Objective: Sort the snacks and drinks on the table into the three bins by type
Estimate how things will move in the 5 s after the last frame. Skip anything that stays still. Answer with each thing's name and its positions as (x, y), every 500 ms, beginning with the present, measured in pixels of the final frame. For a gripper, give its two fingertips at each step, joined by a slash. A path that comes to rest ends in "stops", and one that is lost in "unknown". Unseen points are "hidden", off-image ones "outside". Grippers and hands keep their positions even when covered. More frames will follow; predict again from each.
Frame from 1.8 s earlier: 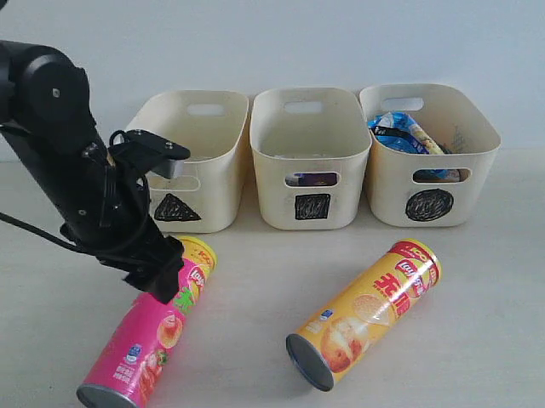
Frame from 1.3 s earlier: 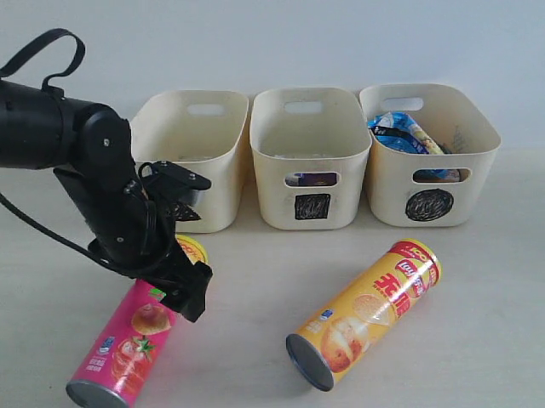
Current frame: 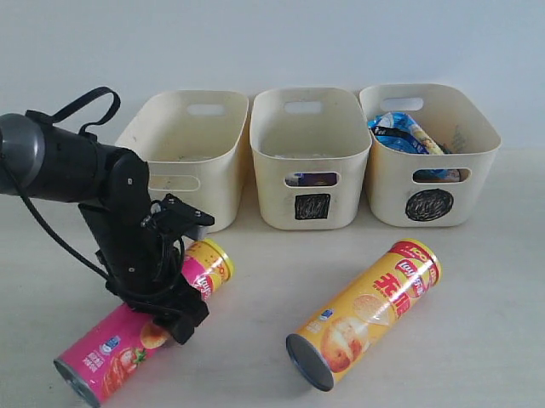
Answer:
pink chip can: (145, 321) (159, 235) (174, 148) (186, 107) (193, 135) (200, 164) (201, 169) stops
yellow chip can: (364, 314) (364, 314) (364, 314) (364, 314) (364, 314) (364, 314) (364, 314) (364, 314) (364, 314) (370, 315) (393, 320)
robot's left gripper: (153, 313)/(188, 337) (134, 80)/(180, 92) (181, 77)/(219, 83) (182, 108)/(218, 114) (175, 96)/(225, 105) (148, 77)/(151, 78) (134, 119)/(136, 120) (304, 238)/(306, 242) (336, 259)/(390, 332) (366, 290)/(420, 361) (359, 303)/(414, 367)

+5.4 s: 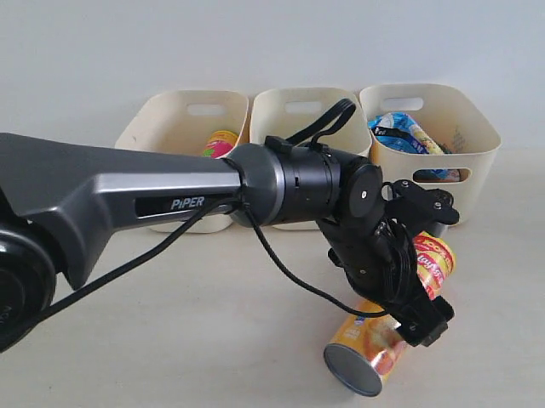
yellow chip can: (390, 314) (384, 305) (362, 237) (225, 143) (153, 79) (169, 82) (177, 154) stops
robot's left gripper: (373, 284)/(430, 341) (369, 297)/(406, 337) (344, 230)/(382, 276) (159, 105)/(209, 131) (132, 85)/(179, 99) (158, 96)/(198, 105) (151, 106)/(197, 116) (149, 84)/(158, 87) (100, 93)/(104, 94) (20, 124)/(25, 124) outside

